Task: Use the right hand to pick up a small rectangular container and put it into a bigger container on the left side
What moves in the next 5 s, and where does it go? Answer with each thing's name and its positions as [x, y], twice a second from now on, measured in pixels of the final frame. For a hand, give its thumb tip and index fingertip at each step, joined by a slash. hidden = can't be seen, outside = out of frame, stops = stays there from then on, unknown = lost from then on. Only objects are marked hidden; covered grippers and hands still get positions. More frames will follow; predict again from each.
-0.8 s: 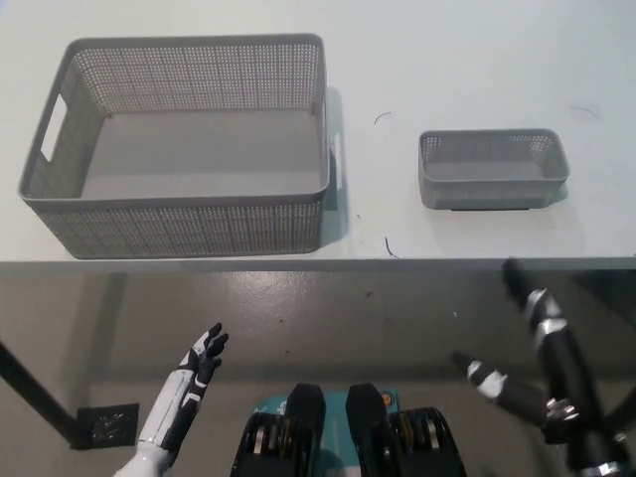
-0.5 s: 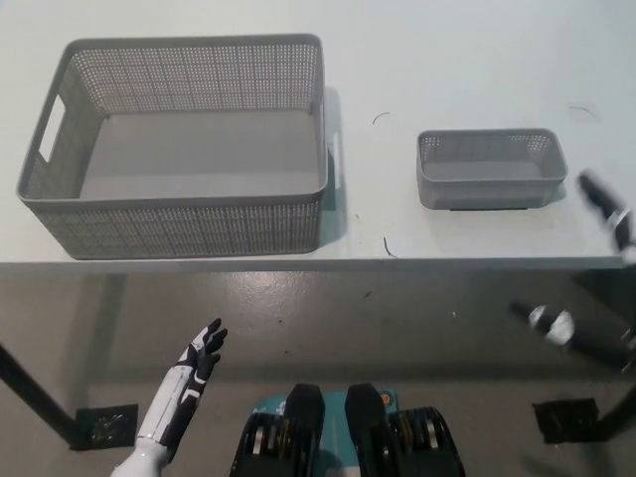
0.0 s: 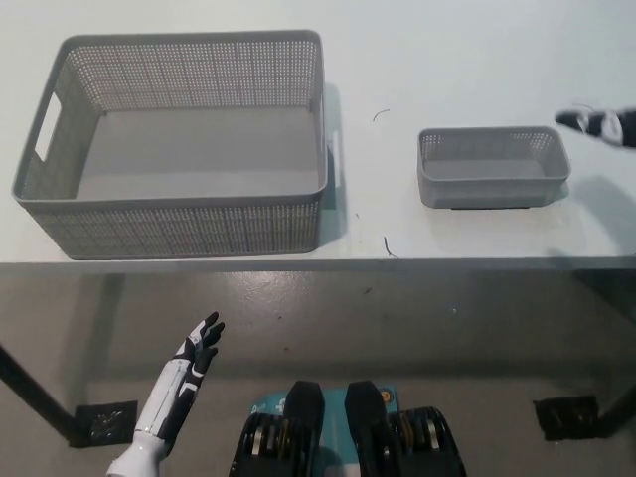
small gray rectangular basket: [494, 167] [494, 167] [494, 167] [494, 167] [494, 167] [494, 167] [494, 172] [493, 173] [492, 160] [480, 51] hidden
left robot hand: [216, 350]/[217, 313] [216, 350]/[217, 314] [225, 350]/[218, 310] [239, 351]/[223, 303] [240, 353]/[228, 303] [238, 349]/[227, 301] [241, 351]/[226, 302] [245, 352]/[227, 302] [244, 352]/[227, 302] [241, 356]/[227, 308] [245, 363]/[231, 315]
right robot hand: [556, 118]/[634, 20] [514, 115]/[523, 18] [495, 108]/[462, 20] [497, 102]/[463, 27] [495, 124]/[458, 52] [499, 167]/[465, 99] [490, 198]/[462, 128] [480, 209]/[465, 140] [468, 187]/[477, 122] outside outside

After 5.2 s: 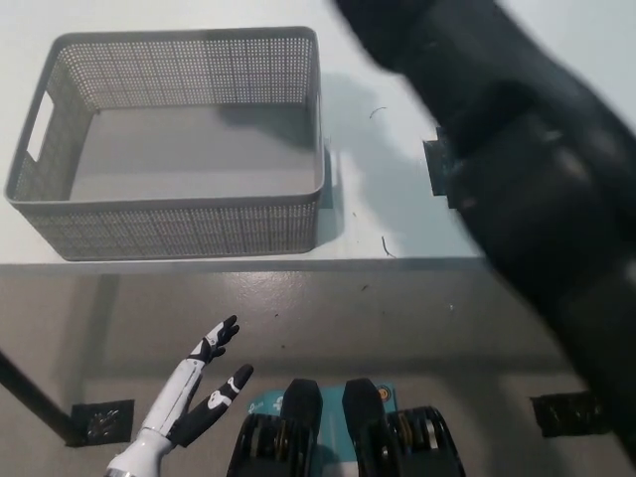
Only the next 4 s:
small gray rectangular basket: hidden [95, 17] [135, 69] [155, 173] stops
left robot hand: [249, 367]/[235, 317] [258, 363]/[245, 312] [264, 352]/[255, 303] [268, 352]/[261, 304] [261, 348]/[261, 302] [260, 348]/[260, 303] [259, 350]/[259, 307] [258, 350]/[258, 309] [257, 333]/[258, 290]
right robot hand: outside [65, 32]/[87, 0] [112, 98]/[115, 19] [105, 135]/[102, 36] [84, 88]/[89, 0] outside [336, 116]/[360, 3] [379, 395]/[385, 276] [389, 415]/[417, 298]

